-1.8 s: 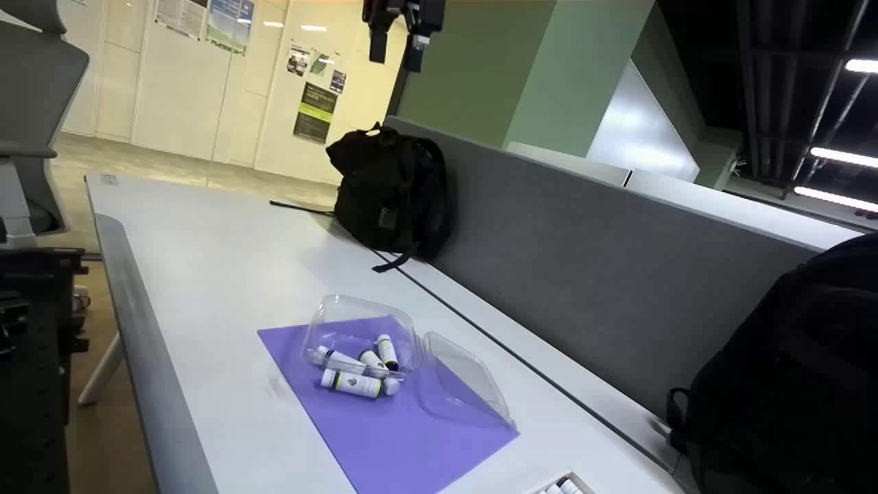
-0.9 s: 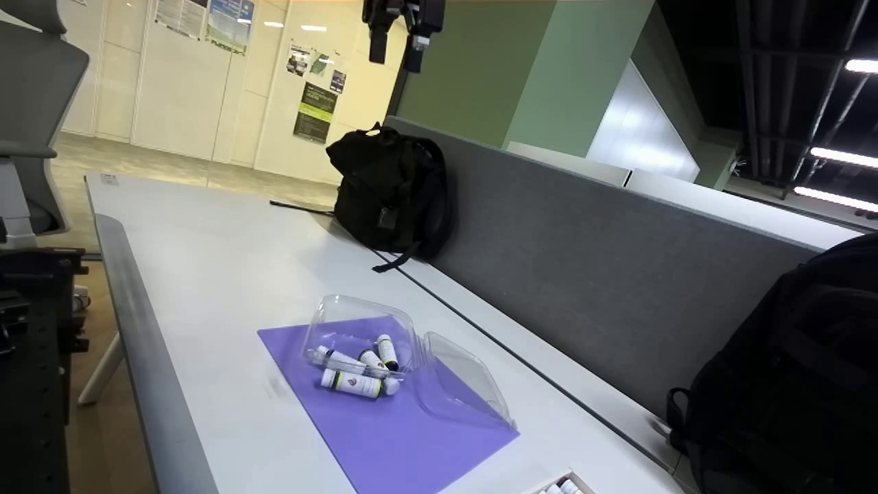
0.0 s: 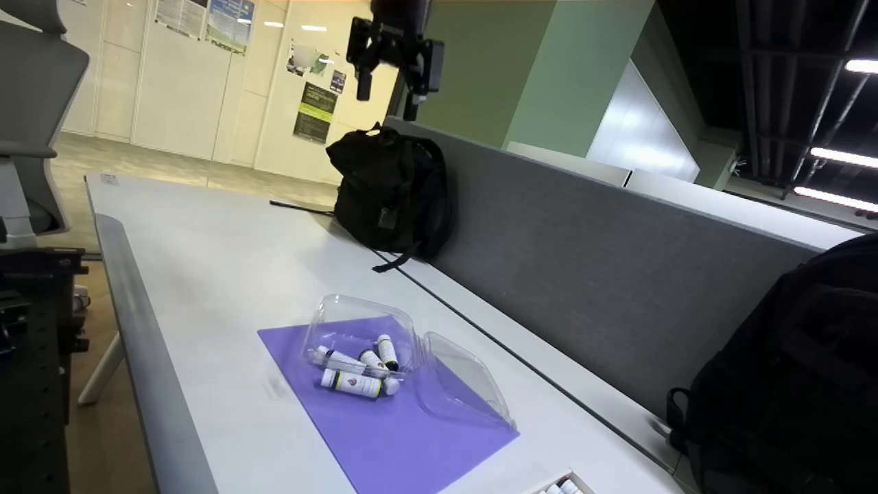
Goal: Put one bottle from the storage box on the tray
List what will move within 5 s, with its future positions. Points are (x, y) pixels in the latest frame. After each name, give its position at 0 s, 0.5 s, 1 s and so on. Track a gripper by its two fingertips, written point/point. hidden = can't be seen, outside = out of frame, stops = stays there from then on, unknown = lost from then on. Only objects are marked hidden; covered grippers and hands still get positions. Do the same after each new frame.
gripper: (410, 117)/(366, 99) (388, 217)/(334, 195) (423, 253)/(364, 239) (421, 263)/(361, 249) (412, 311)/(350, 299) (399, 339)/(341, 334) (386, 344)/(331, 343) (382, 348)/(329, 347) (384, 348)/(330, 347) (393, 353)/(339, 353) (381, 365)/(352, 365)

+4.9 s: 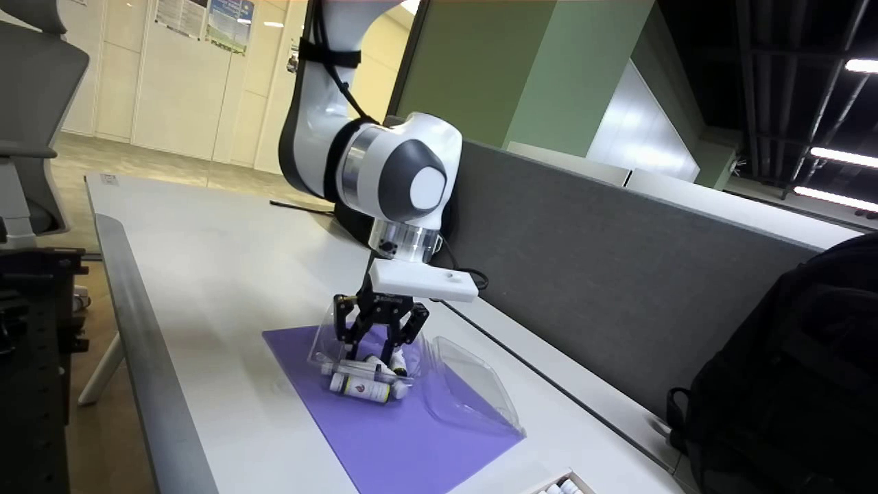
small white bottle: (387, 377) (394, 357) (402, 336) (412, 328) (434, 367) (457, 407) (473, 450) hidden hidden hidden hidden
gripper: (384, 363)/(351, 363) (376, 369)/(358, 369) (393, 343)/(377, 341) (416, 309)/(399, 306) (455, 361)/(433, 358) (472, 414)/(446, 408) (469, 424)/(442, 418) (491, 492)/(463, 491) outside outside outside

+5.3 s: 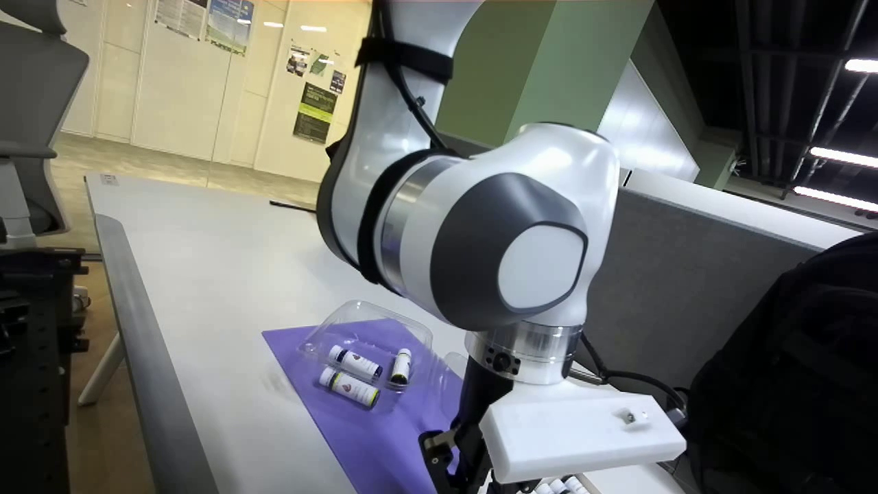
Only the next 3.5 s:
gripper: outside outside (489, 480)/(464, 480) (486, 479)/(461, 478) (484, 493)/(458, 493) outside outside outside/(468, 480)

